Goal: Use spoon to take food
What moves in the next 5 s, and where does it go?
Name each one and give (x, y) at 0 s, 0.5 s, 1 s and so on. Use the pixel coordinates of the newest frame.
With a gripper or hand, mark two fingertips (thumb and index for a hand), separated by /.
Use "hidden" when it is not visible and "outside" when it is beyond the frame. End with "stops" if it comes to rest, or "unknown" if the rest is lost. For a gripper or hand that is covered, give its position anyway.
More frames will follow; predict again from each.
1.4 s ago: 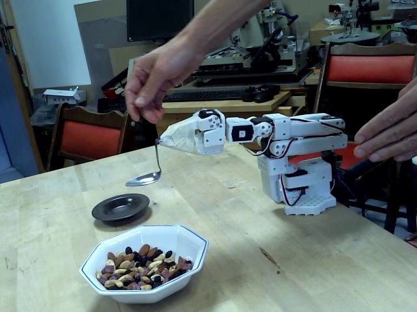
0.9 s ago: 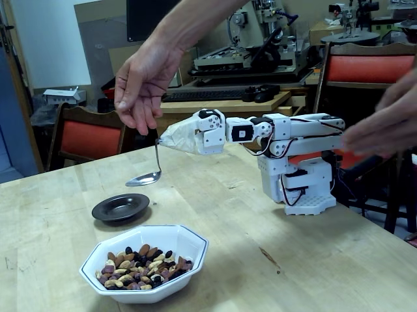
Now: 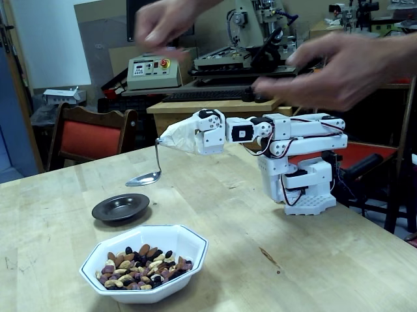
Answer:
bent metal spoon: (149, 173) (149, 173) (149, 173) (149, 173) (149, 173) (149, 173) (148, 175) (143, 186) (139, 196) (130, 192) (124, 185)
hand on the left: (150, 42)/(143, 50) outside outside outside (38, 73)/(43, 78) (19, 68)/(23, 79) (1, 64)/(3, 79) outside outside outside outside
gripper: (162, 134)/(162, 134) (162, 134)/(162, 134) (162, 134)/(162, 134) (162, 134)/(162, 134) (162, 134)/(162, 134) (162, 134)/(162, 134) (161, 132)/(161, 132) (141, 131)/(141, 131) (133, 166)/(133, 166) (128, 155)/(128, 155) (121, 127)/(121, 127)

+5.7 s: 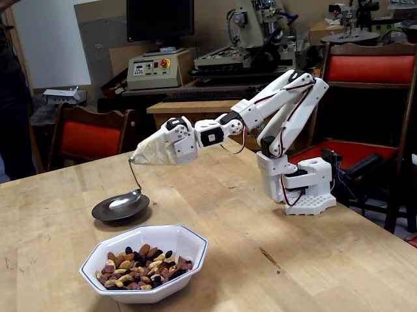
bent metal spoon: (128, 192) (129, 184) (131, 184) (116, 201) (104, 188) (109, 205) (112, 210) (114, 216) (119, 223) (129, 233) (138, 232)
gripper: (130, 149)/(130, 149) (138, 135)/(138, 135) (142, 142)/(142, 142) (122, 160)/(122, 160) (113, 147)/(113, 147) (113, 164)/(113, 164) (117, 170)/(117, 170) (124, 176)/(124, 176) (130, 180)/(130, 180) (139, 184)/(139, 184) (152, 187)/(152, 187)

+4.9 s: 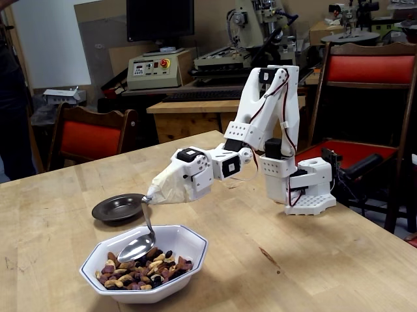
bent metal spoon: (140, 240) (132, 207) (134, 208) (134, 208) (134, 208) (141, 218) (146, 224) (158, 237) (170, 246) (177, 249) (178, 249)
gripper: (152, 189)/(152, 189) (152, 149)/(152, 149) (154, 154)/(154, 154) (154, 154)/(154, 154) (154, 154)/(154, 154) (158, 164)/(158, 164) (161, 172)/(161, 172) (171, 190)/(171, 190) (179, 202)/(179, 202) (187, 209)/(187, 209) (187, 209)/(187, 209)

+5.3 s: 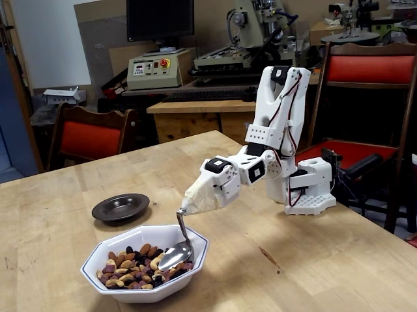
bent metal spoon: (178, 249) (163, 239) (156, 233) (157, 235) (161, 241) (167, 253) (167, 253) (167, 253) (167, 253) (162, 255) (153, 261)
gripper: (187, 209)/(187, 209) (174, 191)/(174, 191) (169, 181)/(169, 181) (169, 181)/(169, 181) (172, 199)/(172, 199) (170, 212)/(170, 212) (172, 216)/(172, 216) (172, 216)/(172, 216) (172, 216)/(172, 216) (165, 212)/(165, 212) (147, 228)/(147, 228)

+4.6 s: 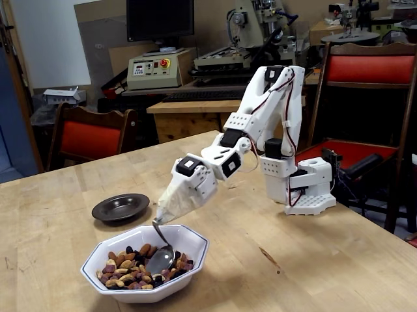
bent metal spoon: (160, 255) (152, 262) (143, 260) (125, 246) (119, 239) (119, 239) (119, 237) (108, 221) (107, 218) (106, 213) (103, 205)
small portion of almonds and dried fruit: (133, 268) (129, 268) (126, 268) (111, 258) (106, 252) (106, 252) (105, 250) (94, 233) (94, 229) (93, 223) (91, 215)
gripper: (161, 216)/(161, 216) (146, 228)/(146, 228) (138, 224)/(138, 224) (126, 190)/(126, 190) (130, 187)/(130, 187) (130, 187)/(130, 187) (130, 187)/(130, 187) (114, 163)/(114, 163) (116, 174)/(116, 174) (111, 170)/(111, 170) (107, 164)/(107, 164)

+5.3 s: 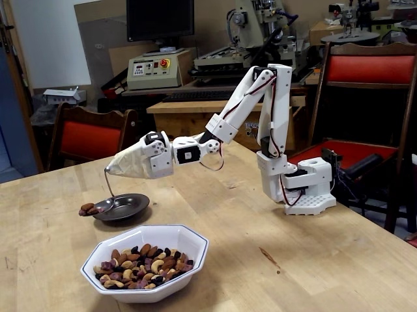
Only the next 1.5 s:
bent metal spoon: (102, 201) (103, 190) (107, 181) (110, 177)
small portion of almonds and dried fruit: (89, 210) (92, 197) (96, 189) (100, 183)
gripper: (105, 160)/(105, 160) (105, 152)/(105, 152) (107, 145)/(107, 145) (109, 141)/(109, 141)

